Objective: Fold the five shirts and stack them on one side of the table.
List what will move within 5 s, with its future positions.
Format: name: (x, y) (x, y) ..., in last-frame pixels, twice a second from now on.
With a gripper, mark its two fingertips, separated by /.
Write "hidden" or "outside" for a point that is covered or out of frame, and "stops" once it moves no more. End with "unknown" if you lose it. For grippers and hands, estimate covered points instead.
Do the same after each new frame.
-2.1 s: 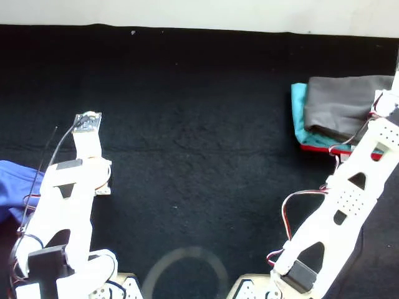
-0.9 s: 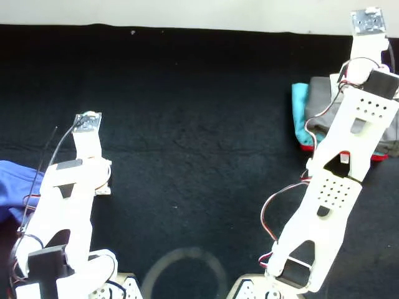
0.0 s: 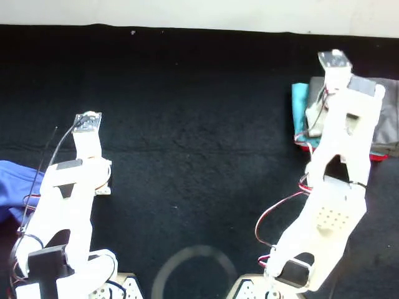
left gripper: (99, 191)/(94, 191) (99, 191)/(94, 191) (99, 191)/(94, 191) (99, 191)/(94, 191) (99, 191)/(94, 191) (99, 191)/(94, 191) (99, 191)/(94, 191) (99, 191)/(94, 191) (85, 194)/(77, 196) (66, 193)/(50, 198) (48, 186)/(29, 194)
right gripper: (322, 137)/(334, 137) (331, 141)/(342, 143) (325, 121)/(336, 122) (316, 140)/(327, 140) (305, 140)/(317, 139) (270, 185)/(279, 183) (258, 210)/(267, 208) (257, 214)/(267, 212) stops

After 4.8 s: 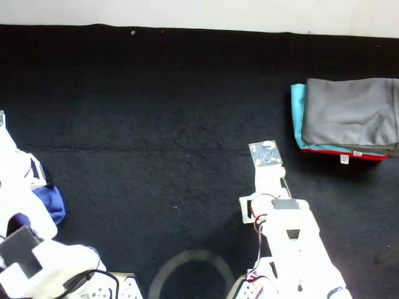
blue shirt with white lettering: (14, 194) (12, 194) (15, 195) (15, 195) (19, 192) (37, 171) (106, 156) (131, 153) (133, 153) stops
left gripper: (52, 186)/(29, 195) (42, 186)/(30, 193) (69, 158)/(52, 166) (56, 178)/(24, 187) (51, 181)/(44, 184) (95, 138)/(88, 138) (176, 140)/(169, 137) (108, 129)/(91, 130) (48, 151)/(28, 156) (39, 149)/(24, 152) (43, 133)/(36, 135)
right gripper: (257, 214)/(267, 212) (257, 214)/(267, 212) (257, 214)/(267, 212) (257, 214)/(267, 212) (257, 214)/(267, 212) (257, 214)/(267, 212) (257, 214)/(267, 212) (257, 214)/(267, 212) (257, 214)/(267, 212) (254, 211)/(264, 209) (245, 205)/(256, 201)

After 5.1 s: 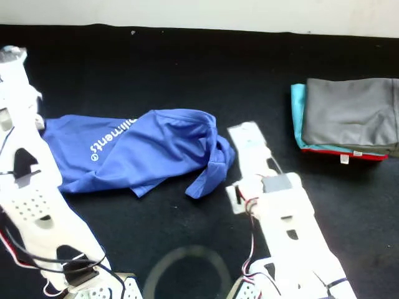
blue shirt with white lettering: (134, 151) (130, 148) (125, 144) (121, 140) (120, 147) (163, 127) (177, 130) (187, 145) (193, 156) (200, 163) (209, 167)
left gripper: (44, 130)/(38, 132) (35, 118)/(30, 121) (27, 107)/(21, 110) (18, 95)/(13, 99) (26, 110)/(21, 113) (59, 132)/(53, 135) (54, 115)/(49, 118) (84, 149)/(76, 155) (109, 168)/(97, 174) (126, 168)/(111, 164) (138, 190)/(122, 179)
right gripper: (244, 204)/(254, 200) (208, 206)/(218, 198) (172, 207)/(181, 195) (137, 208)/(144, 193) (175, 164)/(179, 159) (235, 118)/(241, 115) (263, 109)/(269, 107) (267, 141)/(273, 138) (278, 162)/(284, 160) (294, 160)/(301, 159) (300, 165)/(307, 164)

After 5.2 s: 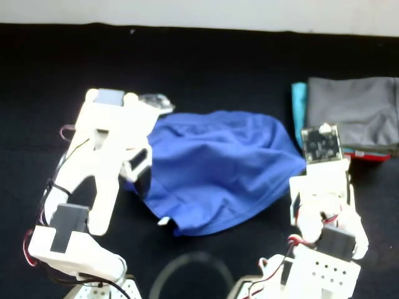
blue shirt with white lettering: (212, 169) (212, 169) (212, 169) (212, 167) (211, 165) (199, 166) (188, 172) (186, 173) (185, 173) (183, 169) (183, 157)
left gripper: (143, 199)/(126, 186) (135, 200)/(117, 191) (180, 239)/(166, 219) (172, 223)/(162, 211) (163, 208)/(157, 203) (102, 175)/(97, 175) (63, 181)/(58, 185) (57, 184)/(52, 189) (57, 185)/(52, 189) (56, 171)/(51, 175) (64, 151)/(58, 154)
right gripper: (302, 166)/(309, 166) (297, 168)/(304, 166) (305, 169)/(312, 169) (305, 169)/(312, 169) (305, 169)/(312, 169) (292, 169)/(312, 166) (210, 137)/(233, 130) (173, 136)/(192, 127) (166, 141)/(178, 134) (184, 130)/(190, 127) (209, 109)/(215, 107)

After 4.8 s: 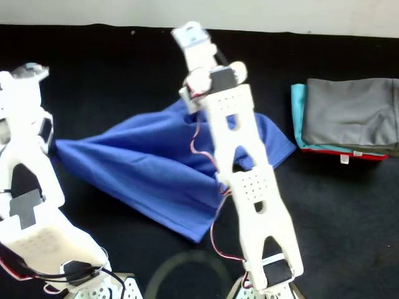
blue shirt with white lettering: (181, 161) (186, 151) (190, 141) (199, 175) (199, 186) (198, 188) (198, 188) (199, 186) (201, 181) (199, 187) (198, 188)
left gripper: (54, 149)/(49, 153) (77, 153)/(72, 155) (101, 157)/(95, 158) (137, 201)/(132, 199) (151, 247)/(138, 230) (148, 219)/(127, 210) (138, 239)/(125, 229) (143, 227)/(137, 224) (136, 199)/(130, 195) (131, 211)/(124, 207) (118, 203)/(98, 200)
right gripper: (198, 113)/(204, 111) (225, 103)/(232, 102) (253, 94)/(259, 92) (272, 166)/(279, 165) (282, 196)/(289, 195) (282, 196)/(289, 195) (282, 196)/(289, 195) (282, 193)/(289, 192) (282, 183)/(289, 184) (281, 190)/(289, 191) (256, 176)/(271, 173)

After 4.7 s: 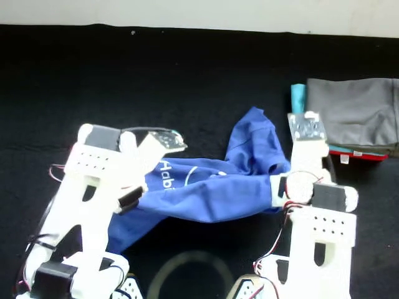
blue shirt with white lettering: (198, 188) (197, 189) (197, 189) (197, 189) (196, 171) (194, 142) (193, 137) stops
left gripper: (129, 211)/(122, 207) (110, 199)/(82, 195) (80, 196)/(44, 194) (62, 199)/(24, 198) (60, 199)/(22, 198) (62, 198)/(23, 198) stops
right gripper: (282, 191)/(292, 191) (239, 166)/(258, 161) (189, 168)/(208, 159) (171, 178)/(181, 171) (180, 154)/(187, 150) (190, 114)/(199, 110) (181, 126)/(193, 120) (167, 151)/(182, 142) (169, 137)/(186, 127) (169, 145)/(185, 135) (179, 146)/(190, 140)

